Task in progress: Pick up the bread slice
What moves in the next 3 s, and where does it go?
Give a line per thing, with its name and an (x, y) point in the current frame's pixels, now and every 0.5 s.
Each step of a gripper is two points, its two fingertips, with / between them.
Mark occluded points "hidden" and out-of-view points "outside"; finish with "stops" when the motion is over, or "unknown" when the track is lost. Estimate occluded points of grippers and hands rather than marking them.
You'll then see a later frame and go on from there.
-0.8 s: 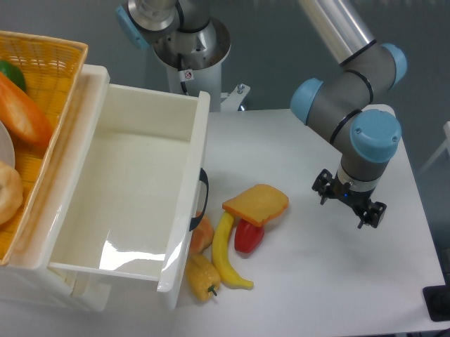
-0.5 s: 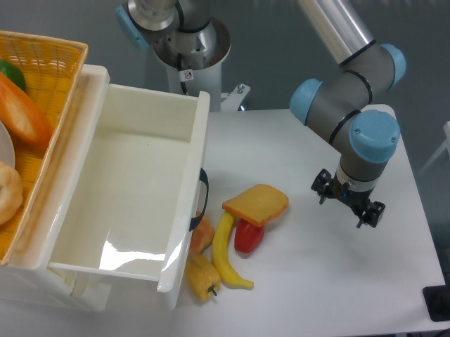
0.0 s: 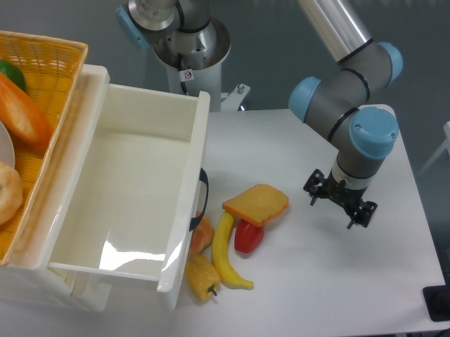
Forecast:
bread slice: (257, 204) (257, 204) (257, 204) (253, 206) (257, 208) (286, 206) (319, 199)
gripper: (350, 226)/(316, 205) (320, 224)/(290, 201) (296, 227)/(269, 202) (269, 210)/(267, 208) (279, 209)/(279, 209) (308, 201)/(308, 201) (361, 187)/(361, 186)

